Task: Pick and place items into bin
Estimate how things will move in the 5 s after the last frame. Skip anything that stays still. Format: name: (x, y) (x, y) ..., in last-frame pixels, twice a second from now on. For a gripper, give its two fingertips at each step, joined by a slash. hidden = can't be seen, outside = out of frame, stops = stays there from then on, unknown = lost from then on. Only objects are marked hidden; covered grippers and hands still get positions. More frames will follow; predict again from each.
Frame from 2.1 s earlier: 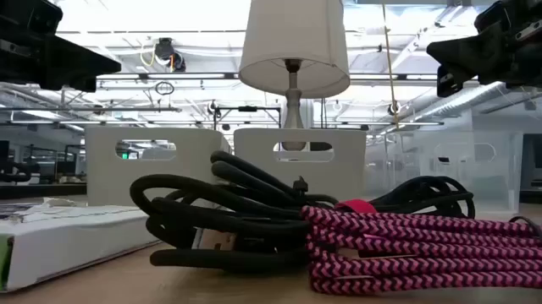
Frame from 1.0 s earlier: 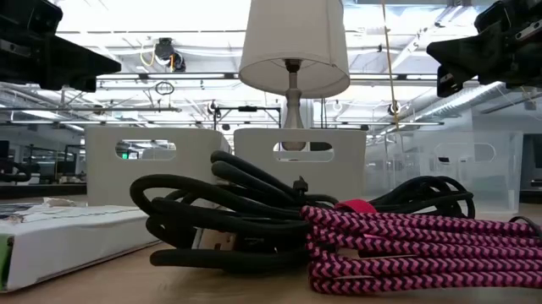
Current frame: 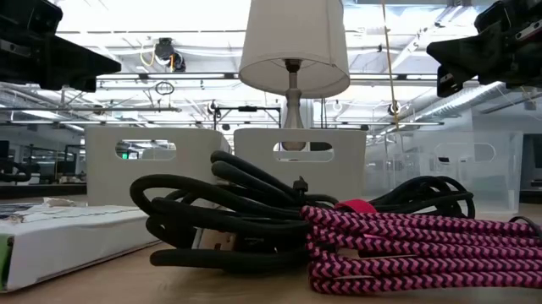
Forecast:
robot's left gripper: (120, 66)/(120, 66) (120, 66)/(120, 66) (120, 66)/(120, 66) (120, 66)/(120, 66) (120, 66)/(120, 66) (120, 66)/(120, 65) (119, 39)/(118, 39) (125, 45)/(124, 45) stops
robot's right gripper: (433, 57)/(433, 57) (433, 58)/(433, 58) (433, 57)/(433, 57) (433, 57)/(433, 57) (434, 56)/(434, 56) (434, 51)/(434, 51) (453, 14)/(442, 21) outside outside/(487, 24) outside outside

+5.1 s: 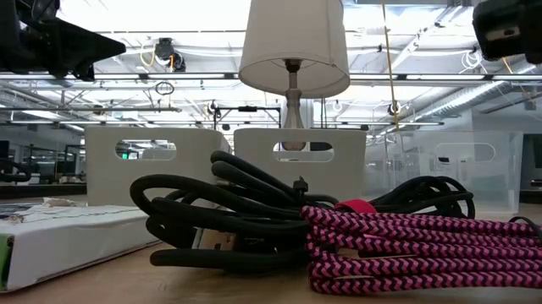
robot's right gripper: outside outside outside outside outside (430, 22)/(417, 28) (420, 121)/(413, 122) (423, 152)/(416, 153) (417, 149)/(409, 151) (414, 115)/(402, 121) (450, 13)/(421, 35)

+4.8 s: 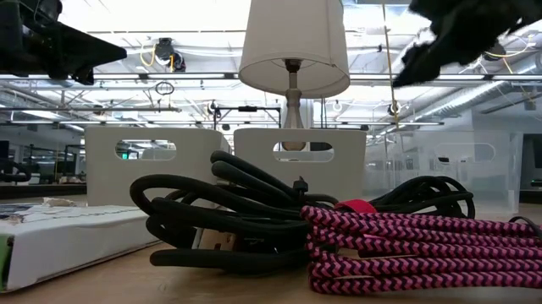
robot's right gripper: (421, 55)/(402, 69) (464, 5)/(442, 19) (477, 7)/(475, 9) outside outside outside outside outside outside outside outside/(518, 45)

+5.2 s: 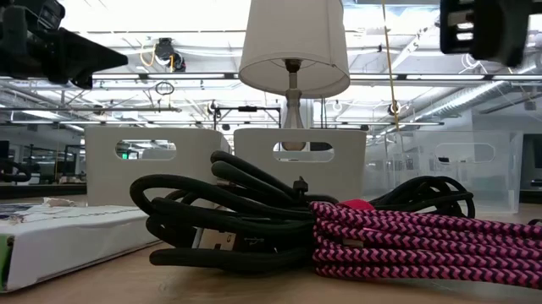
pink and black braided cable: (435, 246) (435, 246) (427, 248) (432, 259) (445, 272) stops
small black device: hidden hidden hidden hidden hidden hidden (432, 117) (450, 141) (450, 161) (444, 184) (440, 190)
robot's right gripper: outside/(497, 31) outside outside outside/(511, 162) outside/(516, 105) (402, 40)/(387, 42) (426, 109)/(411, 110) (450, 128)/(431, 128) (451, 146)/(429, 145) (455, 168)/(431, 166) (444, 165)/(416, 162)

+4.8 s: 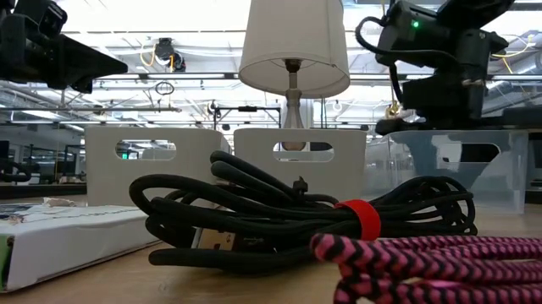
robot's left gripper: (128, 67)/(127, 67) (128, 68)/(127, 67) (127, 68)/(127, 68) (124, 70)/(124, 69) (124, 71)/(124, 70) (123, 69)/(123, 69) (145, 41)/(145, 40) (255, 5)/outside (286, 37)/outside (278, 154)/(295, 131) (293, 154)/(324, 120)
robot's right gripper: (447, 169)/(422, 167) (423, 132)/(402, 129) outside (442, 37)/(442, 37) (444, 42)/(444, 42) (436, 51)/(436, 51) (429, 63)/(429, 63) (427, 65)/(427, 65) (427, 49)/(427, 49) (421, 55)/(421, 55) (420, 61)/(420, 61)

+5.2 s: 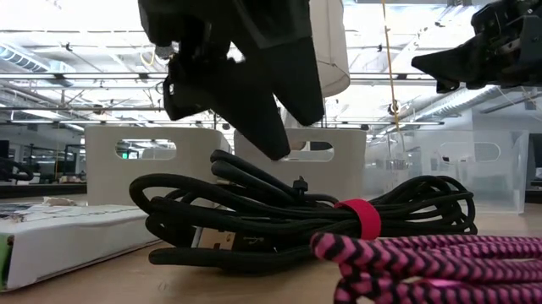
black cable bundle with red strap: (296, 216) (298, 218) (298, 169) (297, 109) (297, 48) (289, 70) (284, 109) (290, 138) (304, 145) (311, 152) (316, 160)
white plastic bin: (299, 171) (299, 171) (299, 171) (299, 171) (299, 171) (299, 171) (299, 171) (303, 171) (313, 171) stops
robot's left gripper: (292, 161)/(323, 129) (282, 229)/(308, 223) (303, 221)/(307, 220) (369, 40)/(373, 33) (287, 18)/(288, 18) (258, 59)/(256, 60) (273, 86)/(271, 87) (283, 126)/(281, 127) (300, 125)/(297, 127) (292, 141)/(284, 145) (308, 96)/(300, 103)

